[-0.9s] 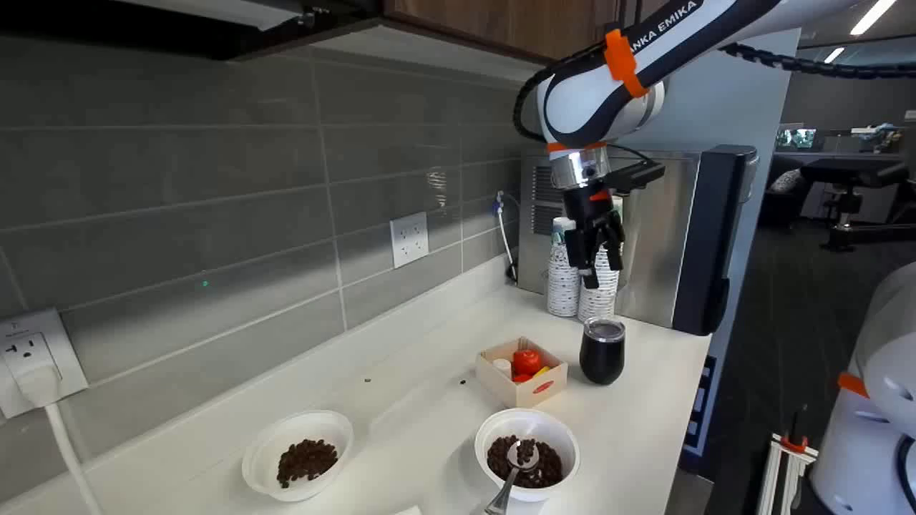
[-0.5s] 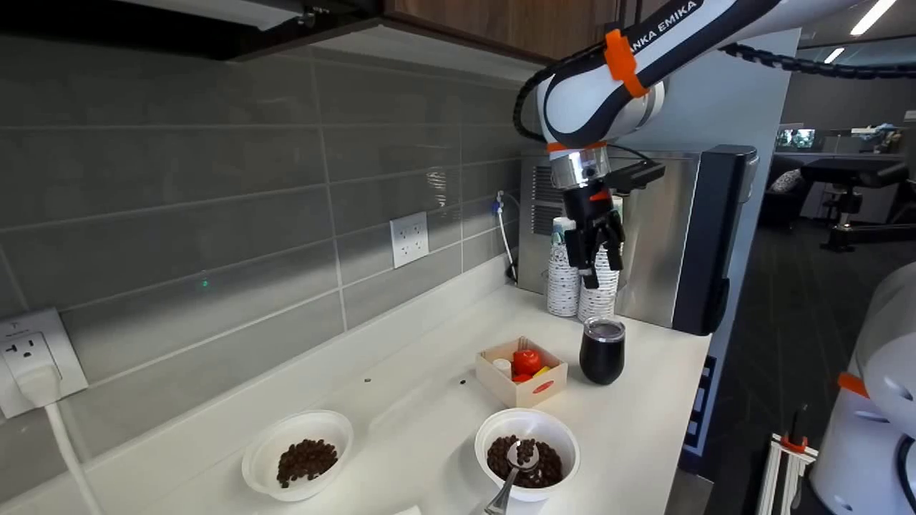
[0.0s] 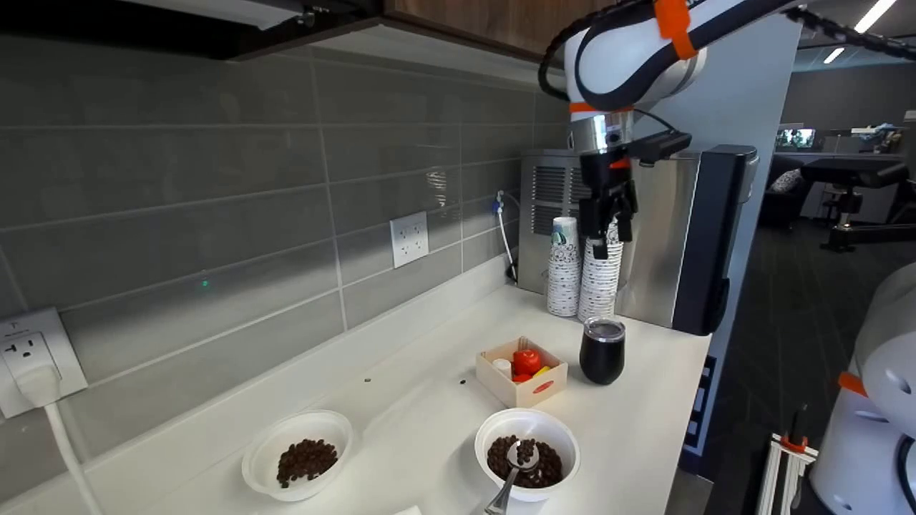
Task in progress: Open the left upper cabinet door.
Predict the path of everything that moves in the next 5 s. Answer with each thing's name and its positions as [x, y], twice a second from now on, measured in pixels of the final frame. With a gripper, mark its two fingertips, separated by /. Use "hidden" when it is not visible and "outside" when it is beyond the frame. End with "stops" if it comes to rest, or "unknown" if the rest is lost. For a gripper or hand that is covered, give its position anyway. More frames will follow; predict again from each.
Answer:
brown wooden cabinet door: [518, 26] [518, 26] [518, 26] [518, 26] [518, 26] [518, 26] [518, 26] [518, 26] [523, 26] [530, 26] [547, 25]
gripper: [625, 241]/[603, 258] [655, 165]/[631, 182] [658, 62]/[627, 76] outside outside outside outside outside outside outside outside

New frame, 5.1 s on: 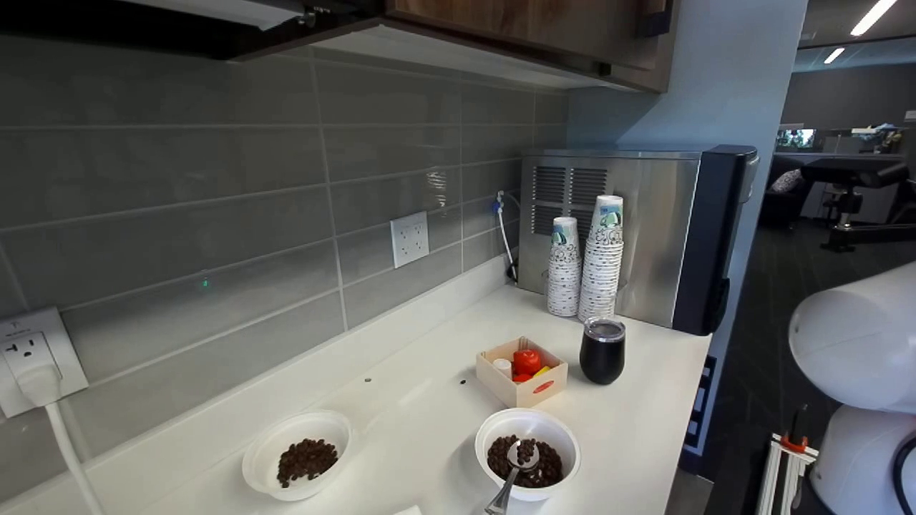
brown wooden cabinet door: [552, 24] [579, 23] [601, 21] [612, 20] [612, 20] [592, 21] [560, 23] [529, 26] [518, 26] stops
gripper: outside outside outside outside outside outside outside outside outside [596, 1]/[564, 4] [617, 85]/[595, 93]

